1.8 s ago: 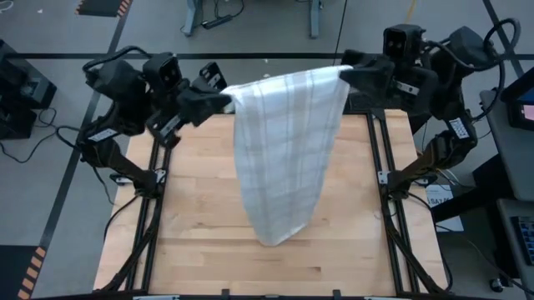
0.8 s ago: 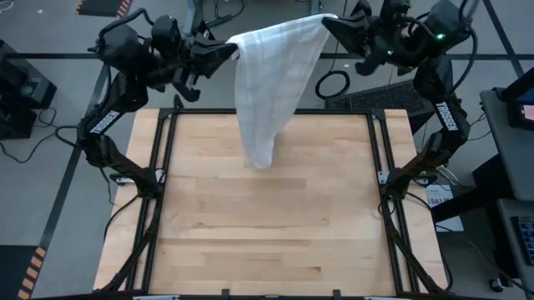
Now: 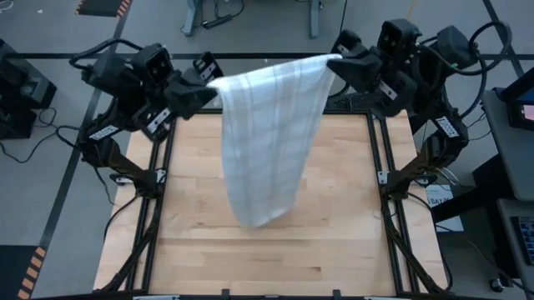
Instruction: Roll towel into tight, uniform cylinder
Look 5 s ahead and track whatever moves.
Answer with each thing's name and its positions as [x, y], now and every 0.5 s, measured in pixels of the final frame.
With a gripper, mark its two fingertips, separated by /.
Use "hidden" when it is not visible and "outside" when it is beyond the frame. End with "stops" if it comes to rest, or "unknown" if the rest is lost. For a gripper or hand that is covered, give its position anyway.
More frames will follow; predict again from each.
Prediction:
white plaid towel: [270, 133] [271, 165] [276, 160] [281, 155] [285, 149] [284, 147] [283, 145] [283, 146] [283, 151] [283, 159] [283, 162]
robot's left gripper: [211, 90]/[211, 90] [221, 120]/[221, 120] [248, 88]/[248, 88] [252, 89]/[252, 89] [253, 80]/[253, 80] [261, 70]/[261, 70] [262, 69]/[262, 69] [261, 68]/[261, 68] [259, 66]/[261, 69] [258, 69]/[263, 76] [265, 131]/[269, 136]
robot's right gripper: [334, 54]/[334, 54] [326, 96]/[325, 96] [298, 75]/[299, 74] [284, 73]/[284, 72] [288, 72]/[288, 71] [291, 68]/[291, 68] [300, 71]/[303, 68] [296, 112]/[301, 107] [274, 167]/[275, 165] [294, 192]/[294, 192] [295, 204]/[295, 204]

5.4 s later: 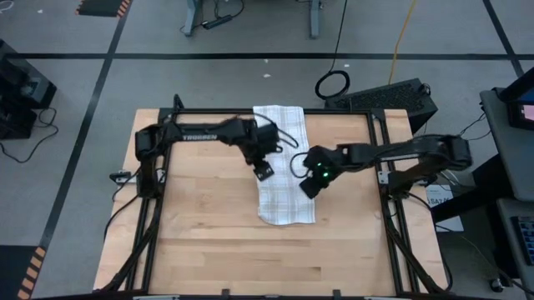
robot's left gripper: [260, 167]/[264, 173] [269, 195]/[276, 200] [258, 199]/[269, 204] [259, 200]/[268, 206] [257, 193]/[267, 197] [258, 206]/[268, 210] [258, 204]/[267, 207] [265, 206]/[274, 208] [267, 205]/[268, 205] [263, 201]/[263, 201] [255, 201]/[255, 201]
robot's right gripper: [304, 191]/[304, 191] [322, 169]/[322, 169] [314, 171]/[314, 171] [313, 174]/[315, 174] [316, 177]/[318, 176] [313, 174]/[315, 174] [310, 171]/[311, 171] [310, 173]/[311, 173] [312, 176]/[314, 175] [321, 189]/[324, 188] [304, 215]/[306, 214]

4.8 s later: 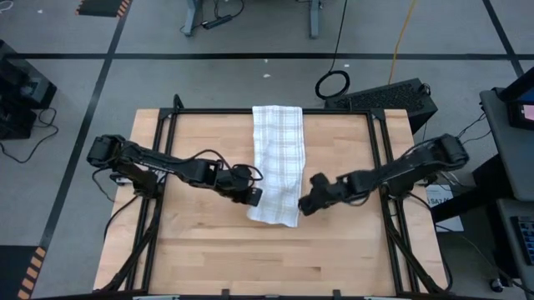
robot's left gripper: [257, 200]/[257, 201] [255, 201]/[255, 201] [256, 200]/[256, 200] [256, 200]/[256, 200] [256, 203]/[256, 203] [258, 198]/[259, 198] [250, 202]/[256, 207] [240, 213]/[245, 221] [240, 211]/[246, 219] [240, 210]/[246, 218] [241, 207]/[247, 215]
robot's right gripper: [306, 205]/[308, 204] [301, 213]/[305, 211] [300, 214]/[305, 209] [302, 218]/[303, 218] [311, 235]/[311, 235] [314, 234]/[317, 231] [300, 235]/[302, 228] [297, 238]/[296, 229] [295, 238]/[294, 231] [292, 236]/[291, 230] [292, 231]/[292, 231]

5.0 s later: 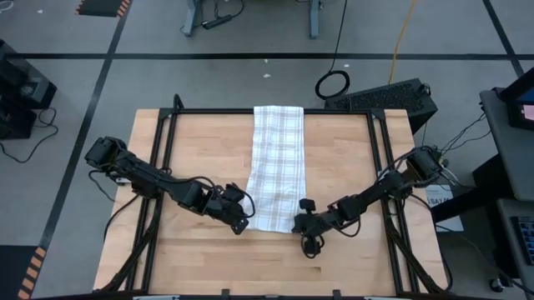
robot's left gripper: [241, 207]/[247, 215] [241, 206]/[247, 214] [241, 204]/[247, 213] [241, 208]/[246, 217] [241, 209]/[246, 217] [242, 212]/[246, 221] [258, 221]/[256, 232] [259, 225]/[259, 226] [267, 229]/[267, 229] stops

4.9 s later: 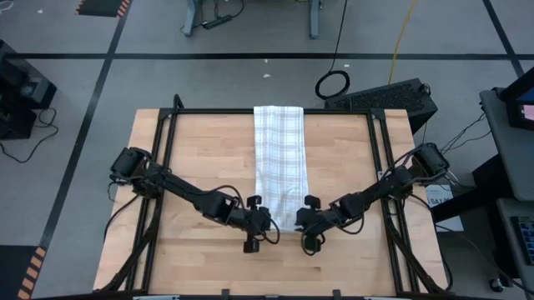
robot's left gripper: [269, 230]/[269, 230] [270, 229]/[270, 229] [271, 225]/[271, 225] [273, 224]/[273, 224] [276, 226]/[276, 226] [280, 227]/[280, 227] [280, 227]/[280, 227] [280, 227]/[280, 227] [278, 226]/[278, 228] [265, 222]/[266, 224] [258, 232]/[259, 234]
robot's right gripper: [295, 229]/[295, 225] [296, 235]/[297, 224] [296, 232]/[296, 227] [297, 229]/[297, 229] [311, 225]/[311, 225] [307, 236]/[307, 231] [305, 236]/[306, 228] [306, 230]/[306, 229] [318, 223]/[318, 223] stops

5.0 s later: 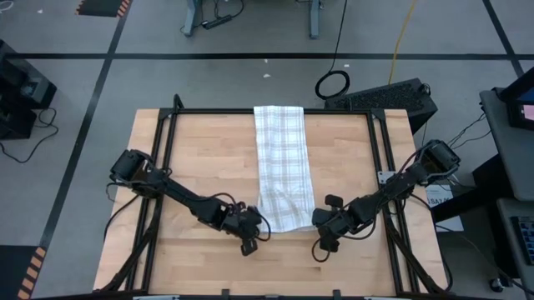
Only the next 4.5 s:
robot's left gripper: [258, 232]/[259, 234] [260, 233]/[262, 239] [259, 225]/[262, 235] [261, 226]/[261, 226] [262, 232]/[262, 232] [260, 234]/[261, 237] [245, 236]/[248, 244] [255, 201]/[261, 207] [254, 197]/[261, 201] [247, 195]/[253, 199]
robot's right gripper: [319, 225]/[319, 225] [317, 227]/[317, 226] [316, 227]/[316, 227] [320, 230]/[320, 230] [320, 232]/[320, 232] [317, 235]/[317, 234] [327, 248]/[328, 243] [311, 184]/[316, 184] [301, 176]/[306, 176] [301, 178]/[306, 178]

